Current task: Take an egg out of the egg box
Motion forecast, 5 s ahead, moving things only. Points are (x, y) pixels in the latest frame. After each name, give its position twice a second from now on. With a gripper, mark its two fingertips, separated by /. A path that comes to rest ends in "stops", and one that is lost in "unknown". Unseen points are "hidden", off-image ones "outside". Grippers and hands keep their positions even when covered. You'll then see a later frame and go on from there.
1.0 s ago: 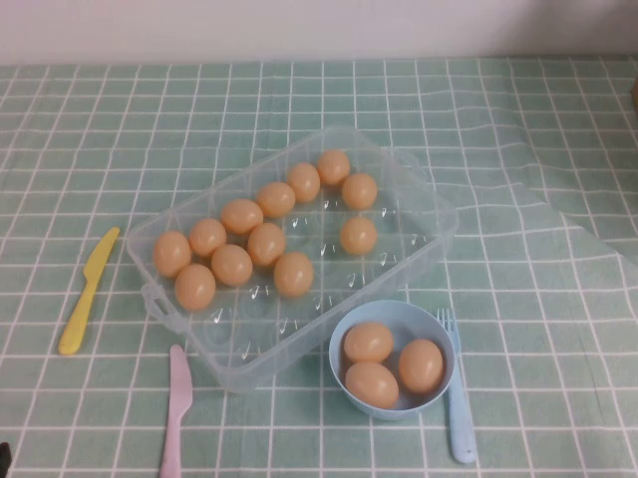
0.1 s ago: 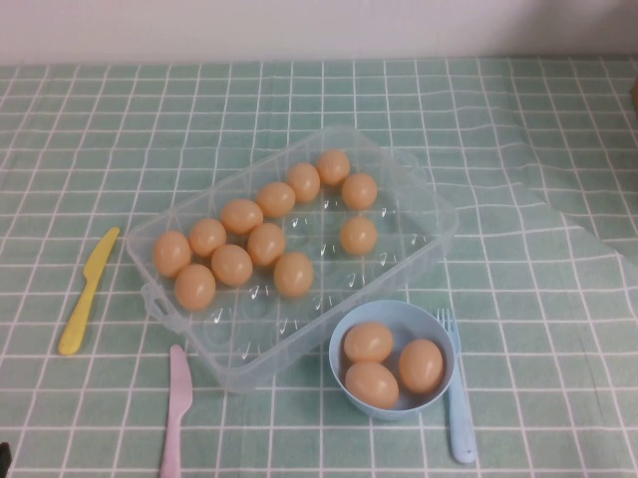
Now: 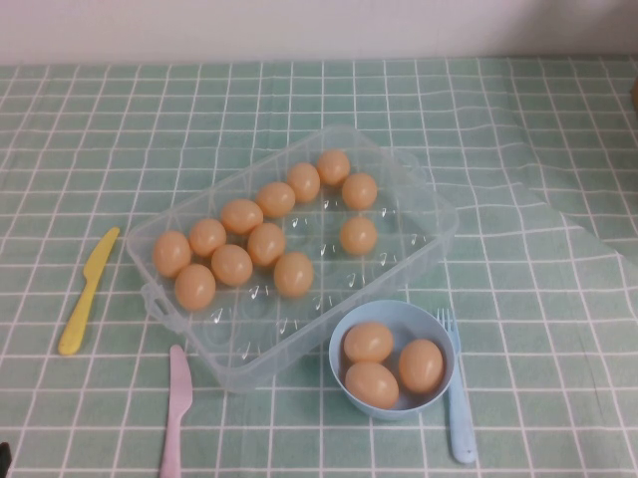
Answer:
robot's right gripper: outside outside outside outside outside (634, 355)/(634, 355) (498, 304)/(498, 304) (378, 246)/(395, 241) (344, 229)/(387, 222) (338, 234)/(380, 229) (339, 238)/(376, 233)

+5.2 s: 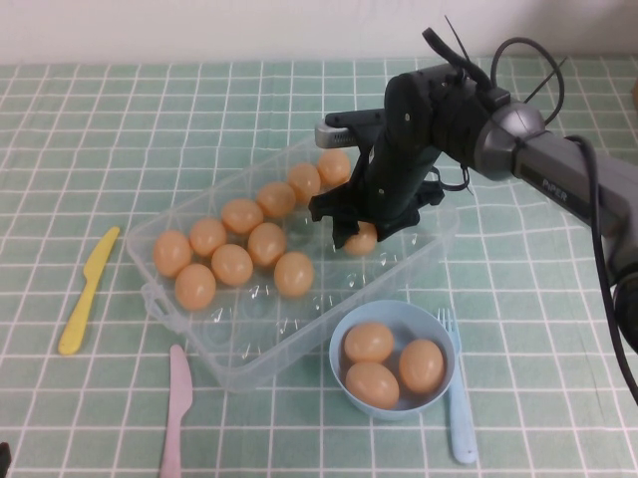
brown egg: (358, 236) (371, 205) (426, 311) hidden hidden hidden (409, 321) stops
robot's right gripper: (342, 238)/(375, 233) (350, 206)/(388, 199) (403, 308)/(441, 294) (391, 336)/(422, 314) (389, 350)/(420, 322) (403, 349)/(444, 316) (517, 368)/(520, 365) (636, 473)/(636, 473) (627, 429)/(627, 429) outside outside

